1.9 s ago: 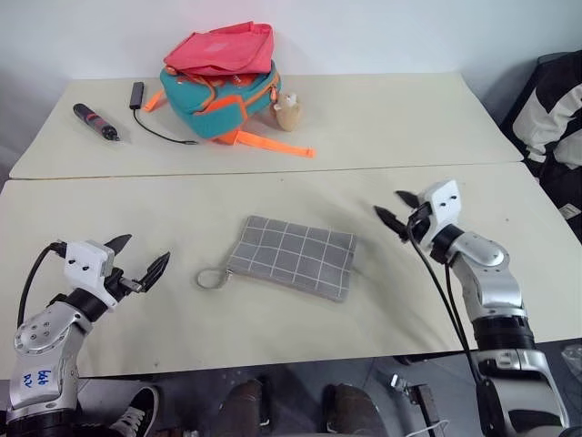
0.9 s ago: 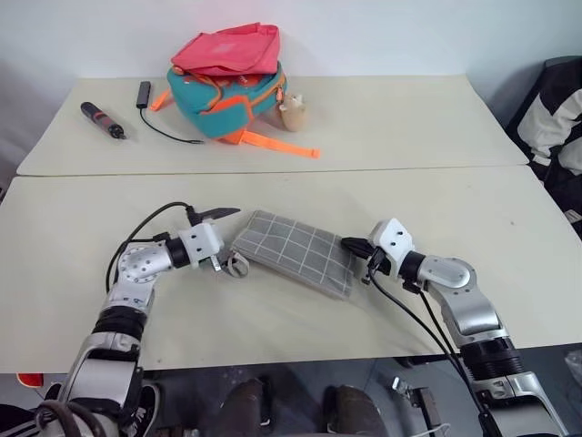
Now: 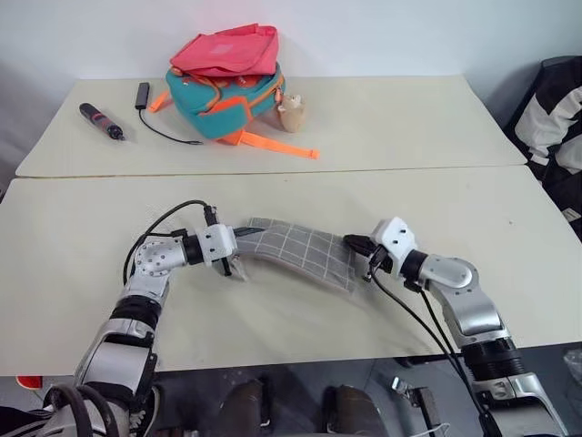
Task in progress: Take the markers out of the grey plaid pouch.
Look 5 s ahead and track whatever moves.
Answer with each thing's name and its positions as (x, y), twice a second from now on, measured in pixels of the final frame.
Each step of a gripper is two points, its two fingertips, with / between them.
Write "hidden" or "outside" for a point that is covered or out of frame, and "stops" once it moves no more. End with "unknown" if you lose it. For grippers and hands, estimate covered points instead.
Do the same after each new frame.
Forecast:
grey plaid pouch: (295, 250) (297, 223) (299, 220) (299, 221) (299, 223) (299, 228) (303, 223) (304, 220) (305, 219) (301, 223) (298, 226)
left gripper: (266, 229)/(264, 236) (263, 219)/(264, 225) (266, 215)/(268, 225) (268, 212)/(272, 229) (269, 213)/(273, 232) (272, 227)/(272, 235) (272, 224)/(272, 229) (277, 223)/(276, 229) (283, 225)/(280, 230) (277, 229)/(274, 234) (271, 232)/(269, 237)
right gripper: (343, 239)/(346, 236) (317, 251)/(327, 225) (308, 250)/(315, 223) (312, 239)/(313, 221) (316, 233)/(311, 221) (316, 237)/(312, 226) (313, 235)/(322, 206) (296, 255)/(310, 230) (275, 276)/(293, 259) (297, 263)/(308, 252) (319, 249)/(323, 245)

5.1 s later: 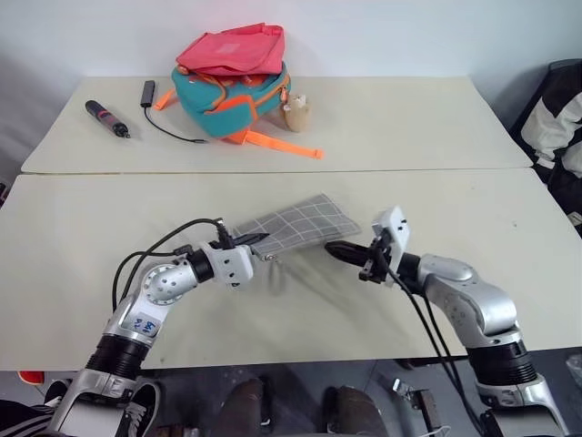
left gripper: (270, 233)/(267, 238) (269, 224)/(266, 229) (276, 226)/(273, 230) (277, 226)/(275, 231) (277, 228)/(275, 233) (270, 233)/(267, 238) (260, 233)/(257, 238) (258, 233)/(257, 237) (257, 227)/(258, 232) (258, 225)/(260, 231) (262, 228)/(264, 233)
right gripper: (324, 247)/(326, 243) (301, 276)/(306, 264) (274, 275)/(289, 258) (279, 270)/(290, 259) (294, 264)/(298, 259) (339, 247)/(341, 244) (363, 241)/(368, 234) (351, 245)/(362, 230) (321, 227)/(324, 221) (311, 225)/(313, 222) (305, 232)/(306, 229)

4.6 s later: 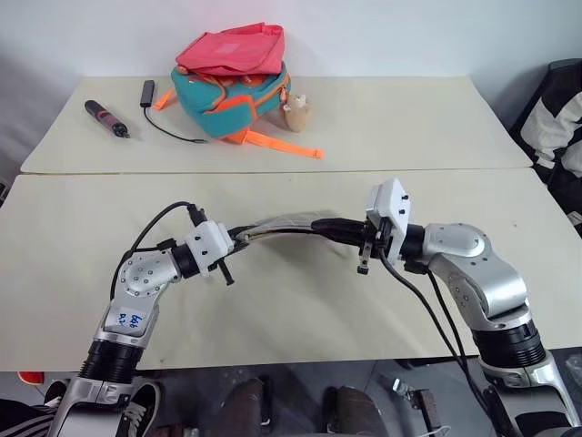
grey plaid pouch: (296, 229) (301, 230) (305, 234) (308, 235) (309, 236) (308, 236) (316, 243) (322, 248) stops
left gripper: (258, 225)/(260, 230) (263, 230)/(265, 235) (266, 233)/(269, 239) (271, 230)/(274, 237) (274, 232)/(276, 239) (273, 233)/(276, 239) (285, 245)/(288, 250) (295, 253)/(298, 257) (295, 248)/(298, 252) (293, 250)/(295, 254) (292, 254)/(295, 259)
right gripper: (310, 226)/(312, 222) (302, 233)/(304, 229) (295, 235)/(297, 230) (301, 239)/(299, 230) (307, 241)/(300, 228) (306, 241)/(299, 228) (311, 247)/(308, 234) (313, 252)/(313, 239) (307, 254)/(307, 240) (304, 257)/(303, 244) (302, 261)/(301, 251)

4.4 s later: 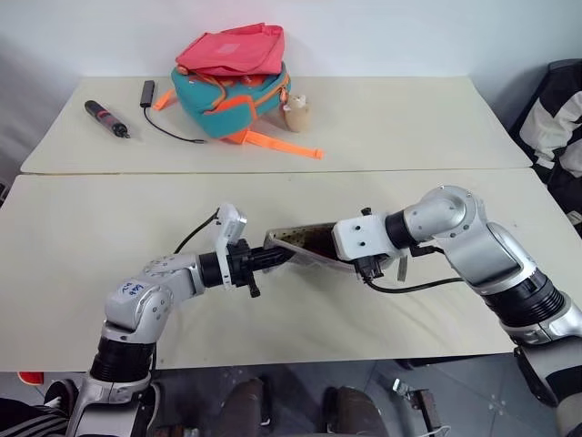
grey plaid pouch: (323, 248) (323, 250) (323, 253) (323, 253) (322, 245) (320, 239) (316, 229) (316, 229) (315, 229) (317, 229) (319, 231)
red-capped black marker: hidden hidden hidden hidden hidden (339, 219) (358, 119) (429, 200) (423, 249) (422, 255) (423, 256)
left gripper: (293, 249)/(296, 253) (292, 253)/(295, 258) (291, 258)/(295, 263) (291, 260)/(295, 264) (290, 251)/(294, 256) (289, 245)/(292, 249) (282, 239)/(286, 243) (281, 240)/(285, 244) (280, 240)/(284, 244) (282, 241)/(286, 245) (286, 242)/(289, 246)
right gripper: (305, 256)/(304, 243) (302, 260)/(301, 250) (300, 264)/(299, 256) (301, 264)/(300, 257) (315, 249)/(316, 241) (326, 220)/(329, 210) (337, 121)/(347, 105) (409, 202)/(420, 193) (408, 243)/(418, 237) (352, 189)/(360, 168) (326, 200)/(329, 192)

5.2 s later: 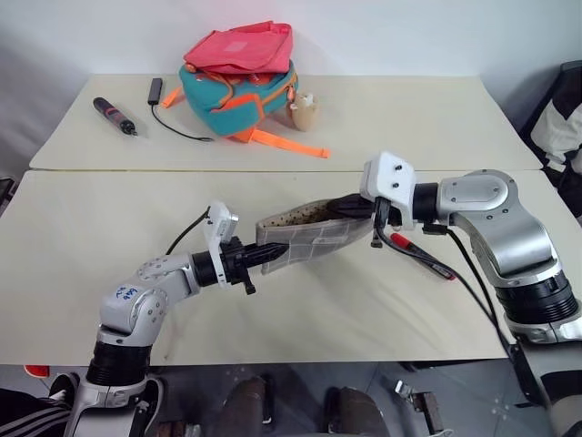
grey plaid pouch: (319, 231) (320, 234) (319, 236) (324, 241) (328, 246) (320, 247) (316, 247) (316, 244) (317, 242) (315, 236) (296, 212)
green highlighter: hidden hidden hidden hidden hidden hidden hidden hidden hidden (307, 220) (320, 119)
left gripper: (286, 242)/(290, 246) (290, 246)/(294, 249) (290, 249)/(294, 254) (296, 254)/(299, 258) (301, 258)/(305, 262) (290, 257)/(294, 261) (286, 256)/(289, 261) (286, 254)/(290, 258) (287, 251)/(291, 255) (285, 243)/(289, 247) (261, 219)/(264, 222)
right gripper: (325, 207)/(326, 202) (309, 226)/(310, 219) (296, 243)/(295, 232) (305, 252)/(302, 240) (314, 261)/(309, 249) (306, 265)/(301, 254) (301, 266)/(297, 256) (303, 259)/(302, 250) (306, 252)/(306, 244) (296, 227)/(301, 212) (306, 130)/(318, 114)

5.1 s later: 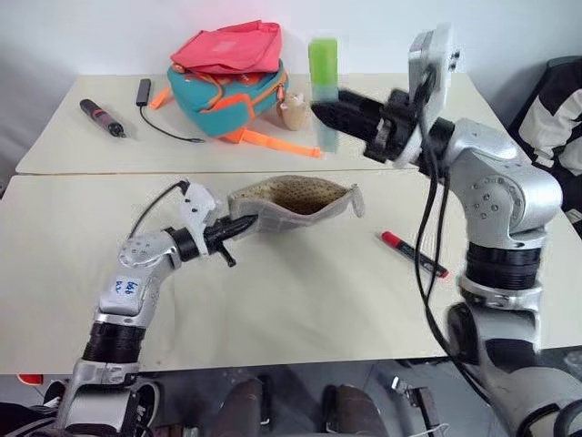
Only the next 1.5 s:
grey plaid pouch: (291, 206) (235, 204) (219, 208) (224, 213)
green highlighter: (325, 96) (360, 209) (365, 264) (358, 272)
left gripper: (255, 213)/(258, 217) (208, 218)/(211, 221) (191, 216)/(204, 240) (193, 226)/(217, 260)
right gripper: (310, 107)/(324, 92) (349, 216)/(358, 202) (355, 267)/(366, 240) (356, 225)/(379, 198)

